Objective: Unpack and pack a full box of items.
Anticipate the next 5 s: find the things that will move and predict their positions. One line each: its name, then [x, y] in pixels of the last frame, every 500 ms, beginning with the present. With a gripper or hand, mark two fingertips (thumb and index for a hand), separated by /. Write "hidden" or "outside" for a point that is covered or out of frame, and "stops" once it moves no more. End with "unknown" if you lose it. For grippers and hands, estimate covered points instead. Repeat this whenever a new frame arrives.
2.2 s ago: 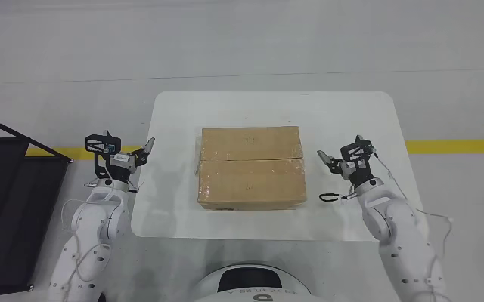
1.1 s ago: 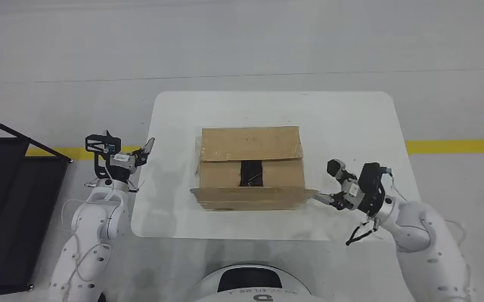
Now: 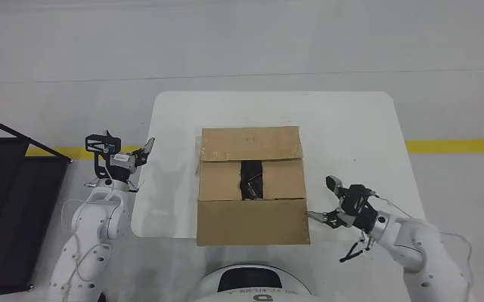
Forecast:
human hand on the left: outside outside outside outside outside outside outside outside outside [18, 245]/[15, 257] [24, 265]/[18, 283]
robot's right gripper: [305, 217]/[327, 177] [311, 211]/[333, 173] [287, 177]/[318, 149] [284, 166]/[317, 141] [279, 163]/[314, 139] [283, 133]/[325, 115] [264, 139]/[300, 108] [279, 156]/[312, 124] [274, 123]/[312, 99] [276, 101]/[315, 90] [286, 115]/[324, 103]

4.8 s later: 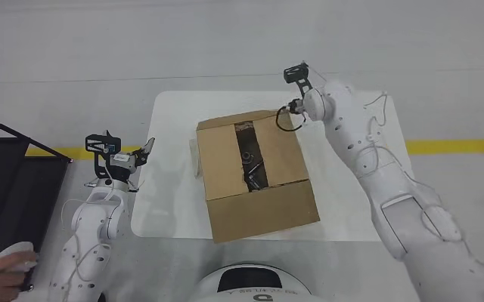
brown cardboard box: [253, 165] [253, 165] [253, 165] [254, 165] [257, 166] [263, 166] stops
round metal flange: [247, 157] [247, 159] [247, 159] [248, 159] [252, 159] [262, 159] [262, 159] [262, 159] [262, 159] [262, 159] hidden
chunky metal fitting: [253, 184] [253, 185] [253, 185] [254, 185] [258, 186] [267, 185] [267, 185] [259, 186] stops
slim metal rod: [251, 172] [252, 173] [252, 173] [252, 173] [256, 174] [263, 176] [263, 176] [259, 178] stops
human hand on the left: [36, 256]/[23, 277] [2, 283]/[6, 295] outside outside outside outside outside outside outside outside outside
robot's right gripper: [282, 111]/[320, 99] [305, 111]/[345, 102] [298, 99]/[337, 91] [270, 104]/[309, 92] [278, 131]/[313, 113] [317, 112]/[359, 110] [325, 109]/[364, 108] [282, 126]/[301, 120] [259, 146]/[272, 142] [235, 150]/[256, 151] [226, 145]/[236, 152]

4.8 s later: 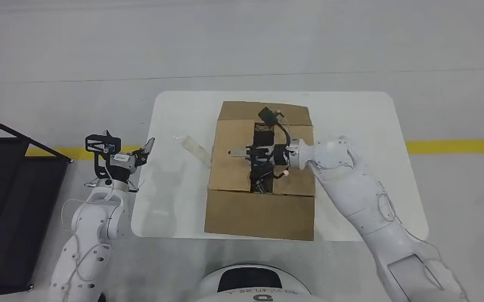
robot's left gripper: [106, 134]/[156, 141] [106, 134]/[156, 141] [106, 134]/[156, 141] [106, 134]/[156, 141] [106, 134]/[156, 141] [90, 118]/[148, 126] [206, 105]/[240, 142] [227, 120]/[250, 158] [265, 128]/[277, 168] [281, 114]/[297, 156] [299, 101]/[313, 146]
robot's right gripper: [229, 154]/[246, 157] [195, 154]/[210, 156] [150, 167]/[174, 168] [178, 128]/[201, 129] [313, 140]/[309, 144] [343, 124]/[337, 140] [344, 126]/[341, 145] [344, 126]/[341, 145] [344, 126]/[341, 145] [344, 126]/[341, 145] [381, 127]/[361, 146]

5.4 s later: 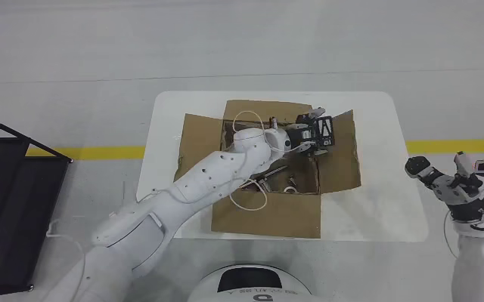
round metal flange: hidden hidden [265, 157] [265, 157] [265, 157] [265, 157] hidden hidden hidden hidden [287, 152]
robot's left gripper: [318, 106]/[325, 153] [326, 100]/[335, 146] [245, 65]/[285, 103] [172, 95]/[222, 121] [110, 105]/[161, 116] stops
robot's right gripper: [463, 154]/[409, 158] [424, 141]/[383, 151] [380, 132]/[356, 143] [361, 133]/[346, 142] [262, 150]/[293, 147] [250, 153]/[291, 149] [240, 147]/[278, 143] [251, 153]/[273, 152] [257, 150]/[273, 150] [263, 147]/[267, 147] [280, 141]/[286, 142]

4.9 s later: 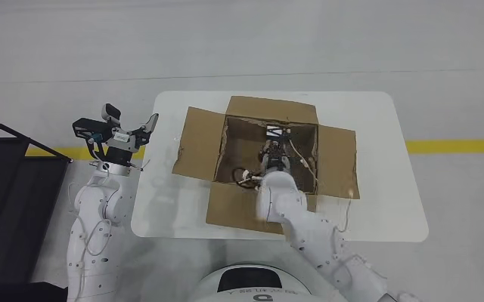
round metal flange: [271, 150] [352, 158] [386, 194] [379, 196] stops
robot's right gripper: [270, 143]/[275, 144] [356, 154]/[360, 158] [391, 189]/[394, 194] [386, 192]/[390, 196] [380, 190]/[386, 197] [381, 156]/[403, 194] [311, 157]/[352, 166] [293, 152]/[329, 156] [216, 166]/[262, 156] [229, 160]/[274, 150] [240, 178]/[277, 161]

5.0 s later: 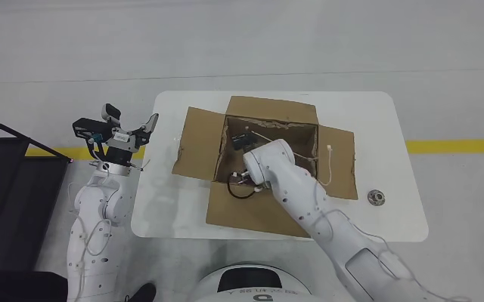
chunky metal fitting: hidden [262, 181] [265, 177] [298, 157] [337, 165] [384, 178] [380, 180] [377, 181] [381, 176] [393, 173] [396, 175]
robot's right gripper: [240, 178]/[277, 161] [250, 188]/[282, 172] [258, 174]/[272, 168] [291, 148]/[309, 148] [311, 155]/[328, 157] [397, 169]/[401, 181] [377, 167]/[385, 180] [374, 171]/[383, 183] [379, 163]/[387, 176] [402, 164]/[407, 179] [399, 161]/[409, 175]

